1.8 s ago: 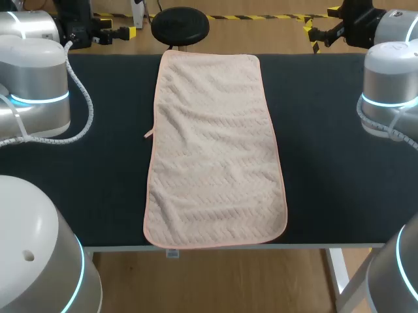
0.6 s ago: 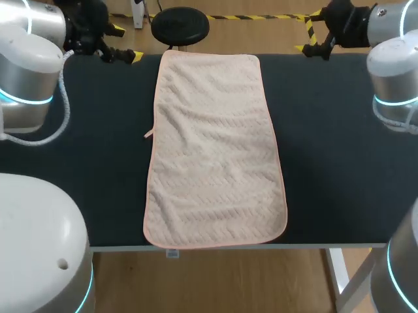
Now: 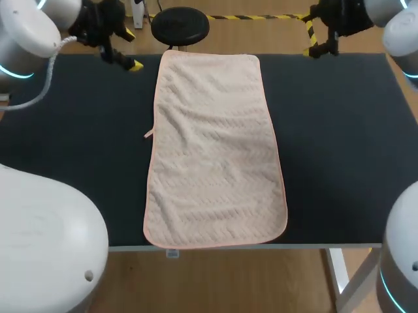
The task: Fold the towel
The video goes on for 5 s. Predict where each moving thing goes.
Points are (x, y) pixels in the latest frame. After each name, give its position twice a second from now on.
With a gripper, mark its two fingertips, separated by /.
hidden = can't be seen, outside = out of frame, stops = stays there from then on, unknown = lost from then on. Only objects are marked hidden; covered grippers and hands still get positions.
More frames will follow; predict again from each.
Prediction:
robot's left gripper: (135, 40)/(142, 65) (155, 66)/(155, 90) (169, 81)/(167, 103) (171, 86)/(170, 107) (170, 92)/(169, 113) (173, 102)/(172, 122) (172, 110)/(171, 130) (174, 115)/(173, 134) (173, 116)/(172, 132) (173, 120)/(173, 122) (173, 102)/(173, 103)
robot's right gripper: (299, 54)/(300, 24) (282, 76)/(280, 48) (271, 101)/(270, 77) (269, 102)/(266, 79) (263, 113)/(260, 91) (256, 124)/(253, 104) (258, 129)/(255, 108) (254, 132)/(252, 112) (255, 131)/(254, 117) (255, 124)/(255, 123) (256, 103)/(256, 102)

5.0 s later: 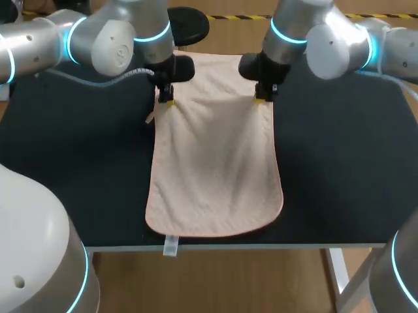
pink towel: (214, 142) (213, 112) (210, 64) (214, 29) (217, 51) (220, 92) (220, 108) (220, 107) stops
robot's left gripper: (173, 102)/(173, 103) (168, 49)/(168, 50) outside outside (173, 11)/(173, 11) (173, 70)/(174, 71) (173, 87)/(173, 88) (176, 82)/(176, 82) (176, 78)/(176, 78) (175, 70)/(175, 82) (156, 64)/(156, 84)
robot's right gripper: (256, 103)/(256, 102) (258, 54)/(258, 53) outside outside (263, 11)/(263, 10) (270, 62)/(270, 62) (269, 88)/(269, 87) (261, 83)/(261, 83) (259, 77)/(259, 77) (258, 78)/(261, 64) (259, 87)/(262, 63)

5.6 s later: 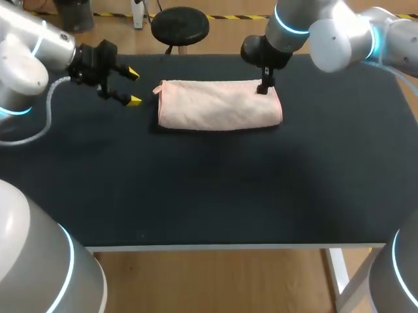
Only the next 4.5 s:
robot's right gripper: (257, 95)/(258, 71) (260, 97)/(259, 73) (260, 97)/(259, 73) (258, 82)/(268, 60) (264, 81)/(282, 69) (264, 90)/(283, 92) (262, 91)/(277, 105) (258, 92)/(273, 106) (251, 93)/(266, 106) (249, 97)/(254, 100)

